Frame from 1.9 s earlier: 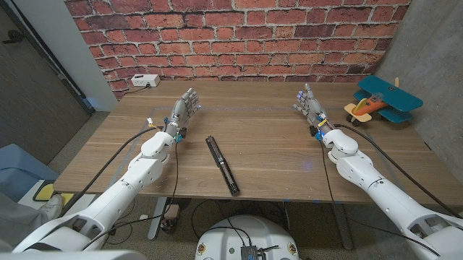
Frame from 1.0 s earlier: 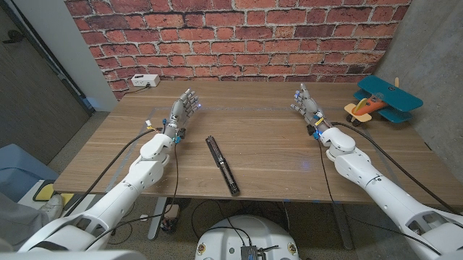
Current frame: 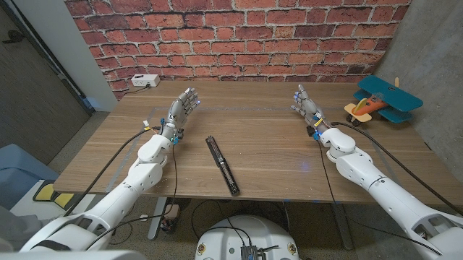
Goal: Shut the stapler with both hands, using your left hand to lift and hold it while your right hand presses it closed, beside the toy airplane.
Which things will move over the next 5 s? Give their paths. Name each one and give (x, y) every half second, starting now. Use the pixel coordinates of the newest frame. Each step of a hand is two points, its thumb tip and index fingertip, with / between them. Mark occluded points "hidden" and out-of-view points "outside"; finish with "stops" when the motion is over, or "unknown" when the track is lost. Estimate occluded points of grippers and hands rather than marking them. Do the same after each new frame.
left robot hand: (194, 90)/(189, 89) (196, 91)/(192, 91) (200, 92)/(196, 92) (203, 93)/(200, 93) (206, 94)/(203, 94) (208, 97)/(208, 95) (209, 101)/(209, 96) (208, 108)/(210, 98) (206, 111)/(209, 98) (205, 113)/(207, 97) (205, 116)/(207, 98)
right robot hand: (300, 85)/(295, 93) (301, 86)/(297, 94) (302, 87)/(298, 95) (304, 87)/(299, 95) (305, 88)/(300, 96) (305, 88)/(302, 96) (307, 89)/(303, 97) (307, 88)/(303, 97) (309, 88)/(305, 97) stops

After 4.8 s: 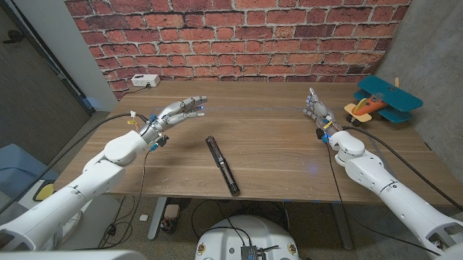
left robot hand: (205, 115)/(207, 97) (205, 118)/(207, 99) (206, 120)/(209, 101) (208, 121)/(210, 102) (211, 124)/(213, 102) (211, 126)/(215, 104) (210, 128)/(216, 106) (209, 130)/(217, 106) (208, 132)/(218, 108) (209, 135)/(220, 112) (210, 138)/(219, 115)

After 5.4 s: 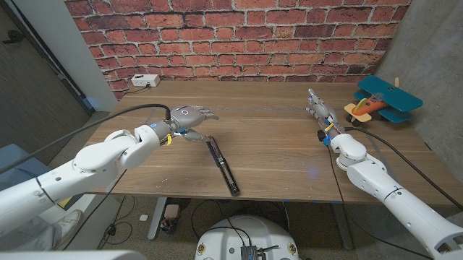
left robot hand: (209, 140)/(218, 118) (209, 142)/(219, 122) (211, 145)/(220, 126) (210, 148)/(220, 130) (210, 151)/(219, 133) (210, 153)/(218, 136) (210, 156)/(218, 139) (211, 160)/(218, 142) (212, 161)/(219, 144) stops

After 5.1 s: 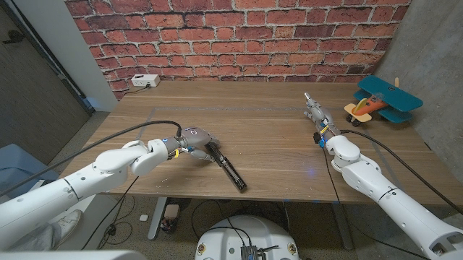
black long stapler: (225, 164) (228, 163) (230, 162) (231, 160) (232, 159) (232, 158) (233, 157) (233, 154) (234, 150) (234, 146) (235, 140)
left robot hand: (214, 161)/(219, 147) (215, 160)/(220, 148) (216, 159)/(221, 149) (216, 158)/(220, 149) (216, 158)/(220, 149) (216, 158)/(219, 149) (216, 157)/(218, 148) (216, 157)/(218, 147) (217, 155)/(218, 144) (217, 150)/(218, 141) (217, 146)/(218, 138)

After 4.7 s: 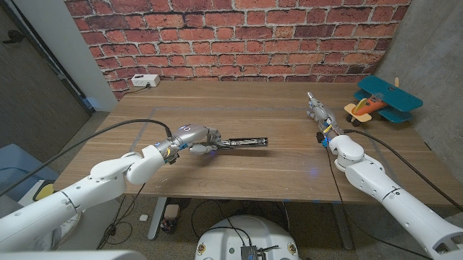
black long stapler: (234, 144) (235, 138) (235, 132) (234, 126) (233, 121) (234, 117) (235, 114) (239, 111) (242, 108) (246, 106) (251, 104)
left robot hand: (217, 148)/(218, 140) (217, 144)/(218, 137) (218, 140)/(217, 133) (219, 136)/(217, 128) (219, 132)/(216, 125) (220, 129)/(217, 122) (222, 127)/(219, 119) (226, 124)/(223, 117) (230, 122)/(226, 115) (234, 120)/(231, 114) (239, 119)/(236, 113)

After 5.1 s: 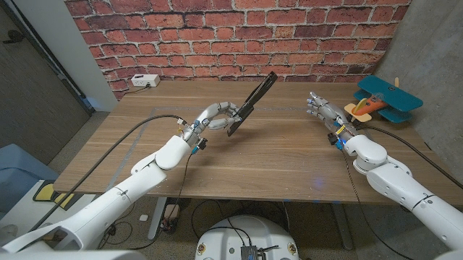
black long stapler: (252, 104) (256, 103) (258, 103) (260, 103) (263, 102) (263, 102) (265, 101) (268, 101) (271, 101) (274, 101) (275, 101)
left robot hand: (240, 119)/(237, 113) (244, 118)/(241, 112) (246, 117)/(243, 112) (248, 117)/(245, 111) (251, 116)/(248, 111) (252, 116)/(249, 111) (254, 116)/(251, 110) (256, 115)/(254, 110) (259, 114)/(256, 109) stops
right robot hand: (310, 92)/(307, 100) (309, 93)/(305, 100) (305, 94)/(302, 99) (301, 95)/(300, 98) (294, 99)/(296, 95) (289, 100)/(291, 93) (286, 102)/(287, 94) (283, 104)/(285, 95) (280, 107)/(282, 96) (277, 109)/(279, 98) (276, 110)/(278, 99)

